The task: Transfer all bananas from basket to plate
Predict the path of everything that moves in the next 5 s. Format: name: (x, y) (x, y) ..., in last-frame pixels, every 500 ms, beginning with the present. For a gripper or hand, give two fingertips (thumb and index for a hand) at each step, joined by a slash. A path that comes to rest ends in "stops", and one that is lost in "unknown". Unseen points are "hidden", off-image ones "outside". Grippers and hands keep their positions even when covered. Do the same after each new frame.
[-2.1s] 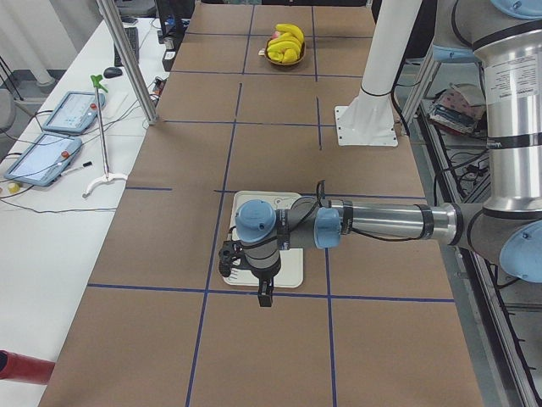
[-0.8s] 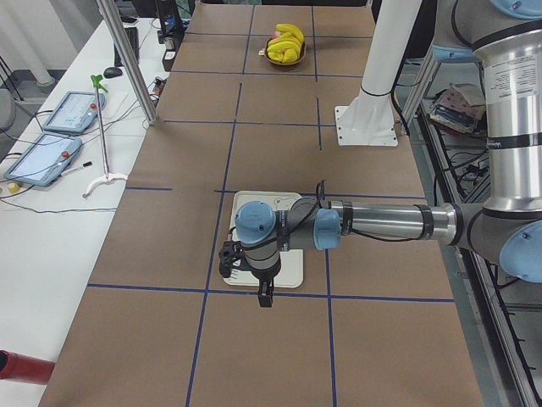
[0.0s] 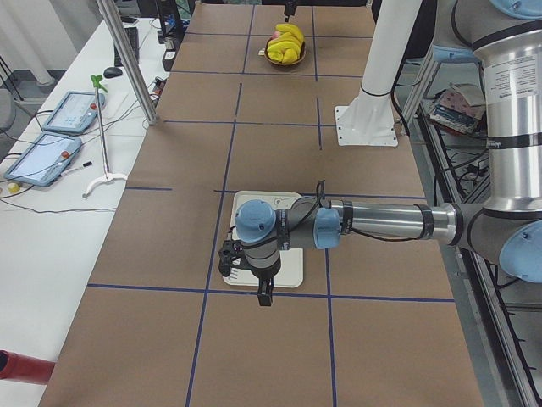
yellow banana: (290, 31) (290, 31) (290, 31) (290, 31) (291, 31) (292, 29) (292, 28) (282, 36) (273, 44) (270, 55) (272, 68)
robot's left gripper: (269, 300)/(271, 270) (268, 300)/(271, 269) (268, 300)/(271, 270) (269, 301)/(272, 270) (269, 301)/(272, 270) (269, 301)/(272, 270) (268, 300)/(271, 269) (257, 289)/(262, 259) (223, 266)/(236, 239) (220, 233)/(232, 209) (226, 184)/(232, 160)
robot's right gripper: (289, 24)/(294, 18) (294, 33)/(299, 25) (298, 36)/(303, 28) (300, 39)/(304, 32) (300, 39)/(302, 34) (299, 37)/(301, 33) (302, 35)/(304, 32) (298, 40)/(298, 38) (284, 51)/(285, 51) (280, 63)/(281, 63) (283, 78)/(283, 79)

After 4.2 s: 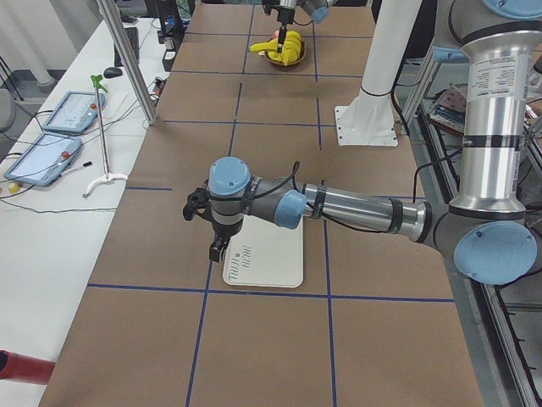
yellow banana: (268, 47) (271, 60) (273, 73) (275, 86) (275, 91) (275, 94) (275, 95) stops
human hand: outside outside outside outside outside outside outside (125, 9)/(123, 13) (113, 12)/(111, 16) (96, 16)/(94, 20) (82, 19)/(80, 24)
robot's left gripper: (220, 257)/(233, 231) (221, 211)/(231, 188) (232, 164)/(235, 140) (246, 127)/(246, 104) (258, 109)/(256, 88) (265, 104)/(263, 83) (268, 102)/(265, 85) (267, 101)/(265, 88) (267, 98)/(266, 92) stops
robot's right gripper: (281, 56)/(281, 56) (281, 69)/(281, 69) (284, 85)/(284, 85) (285, 94)/(285, 95) (284, 99)/(284, 100) (285, 102)/(285, 103) (285, 102)/(285, 103) (286, 102)/(286, 103) (286, 102)/(286, 103) (285, 100)/(286, 102) (285, 95)/(286, 98)

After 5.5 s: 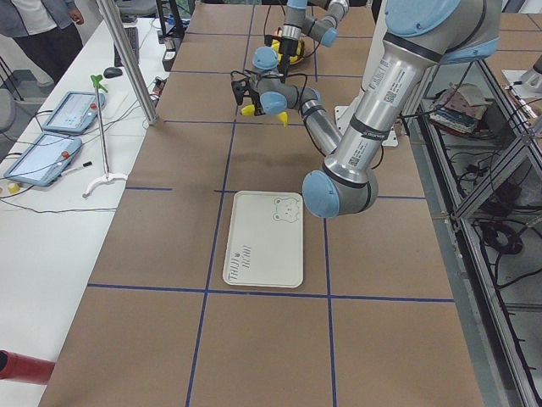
yellow banana: (266, 111) (270, 128) (271, 151) (267, 187) (261, 224) (257, 244) (255, 258) (253, 269) stops
human hand: (83, 19)/(80, 24) (82, 18)/(80, 23) (82, 18)/(79, 22) (81, 19)/(78, 24) (80, 19)/(77, 24) (77, 19)/(74, 23) (74, 18)/(71, 23) (73, 19)/(70, 24) (78, 24)/(74, 29) (83, 30)/(79, 34) (52, 45)/(47, 50)
robot's left gripper: (257, 115)/(255, 108) (260, 129)/(257, 123) (263, 158)/(259, 154) (256, 195)/(252, 190) (249, 232)/(245, 226) (245, 260)/(241, 253) (244, 272)/(240, 264) (247, 275)/(237, 254) (244, 245)/(236, 221) (242, 236)/(236, 212) (243, 236)/(236, 212)
robot's right gripper: (282, 87)/(283, 87) (274, 75)/(278, 72) (277, 60)/(278, 53) (278, 41)/(276, 34) (280, 27)/(276, 19) (282, 24)/(278, 17) (282, 24)/(278, 17) (282, 24)/(278, 17) (281, 23)/(278, 16) (283, 31)/(281, 23) (287, 45)/(284, 36)

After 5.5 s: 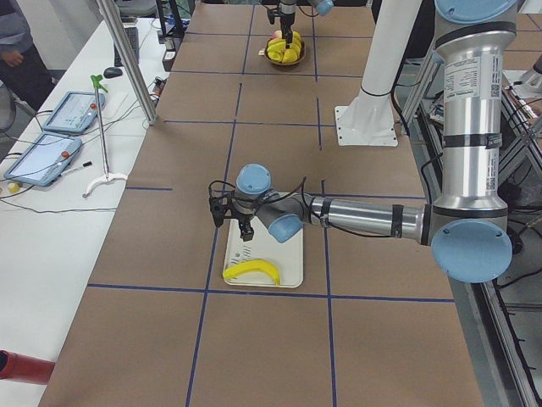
yellow banana: (285, 47) (285, 47) (285, 46) (286, 45) (287, 44) (286, 47) (283, 55) (280, 63) (280, 73) (281, 83) (281, 93)
human hand: (22, 59)/(17, 65) outside outside outside outside outside outside (55, 19)/(53, 25) (53, 24)/(50, 29) (50, 29)/(47, 34) (48, 34)/(44, 39)
robot's left gripper: (243, 236)/(236, 212) (243, 237)/(236, 213) (243, 238)/(236, 214) (243, 238)/(236, 214) (243, 234)/(237, 210) (245, 216)/(241, 192) (241, 185)/(241, 161) (246, 142)/(244, 119) (255, 113)/(251, 91) (264, 101)/(260, 80) (269, 103)/(265, 83)
robot's right gripper: (290, 51)/(286, 42) (290, 52)/(287, 44) (290, 53)/(287, 47) (289, 51)/(288, 47) (291, 49)/(289, 45) (289, 46)/(288, 44) (285, 49)/(285, 47) (282, 64)/(281, 65) (281, 82)/(281, 82) (286, 96)/(285, 96) (287, 98)/(287, 98)

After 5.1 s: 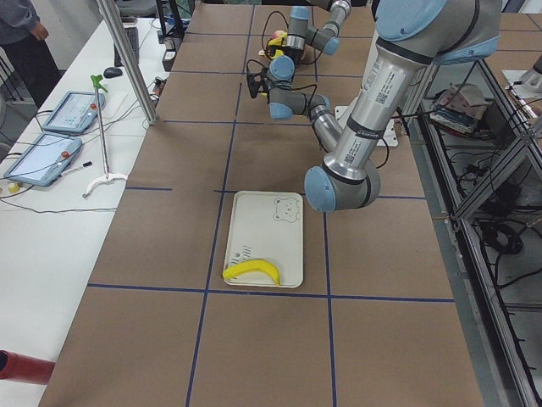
yellow banana: (281, 94) (281, 94) (282, 95) (282, 95) (280, 105) (277, 116) (273, 130) (265, 162) (252, 198) (250, 223) (248, 245)
human hand: (47, 35)/(43, 40) (47, 36)/(43, 41) (47, 37)/(43, 42) (47, 38)/(43, 43) (47, 39)/(43, 44) (47, 39)/(43, 45) (48, 40)/(44, 46) (52, 47)/(48, 52) (52, 55)/(47, 60) (54, 47)/(50, 52) (57, 37)/(53, 42)
robot's left gripper: (269, 103)/(265, 84) (271, 104)/(267, 88) (270, 100)/(268, 92) (270, 98)/(268, 90) (269, 100)/(267, 92) (260, 117)/(258, 109) (258, 135)/(255, 129) (248, 171)/(243, 165) (233, 212)/(227, 205) (228, 243)/(222, 236) (229, 262)/(223, 255)
robot's right gripper: (287, 98)/(287, 98) (287, 97)/(287, 98) (287, 98)/(286, 98) (286, 97)/(286, 97) (285, 92)/(284, 93) (286, 91)/(286, 89) (286, 79)/(287, 74) (284, 66)/(284, 59) (283, 54)/(282, 46) (284, 50)/(282, 41) (285, 49)/(283, 41)

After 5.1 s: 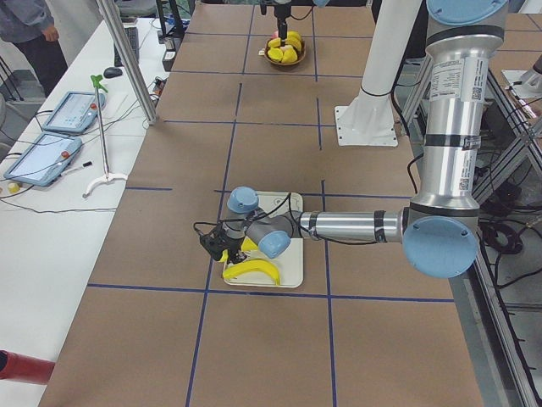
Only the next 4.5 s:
human hand: (58, 36)/(53, 41) (75, 9)/(71, 14) outside outside outside outside outside outside outside outside
robot's left gripper: (229, 262)/(223, 255) (233, 262)/(220, 247) (232, 234)/(218, 213) (248, 203)/(238, 181) (251, 198)/(241, 177) stops
robot's right gripper: (285, 49)/(283, 41) (285, 48)/(283, 40) (286, 42)/(283, 33) (295, 35)/(290, 26) (295, 37)/(292, 29) (298, 47)/(297, 37) (298, 49)/(298, 39) (297, 50)/(297, 42) (297, 49)/(296, 45) (296, 44)/(296, 40)

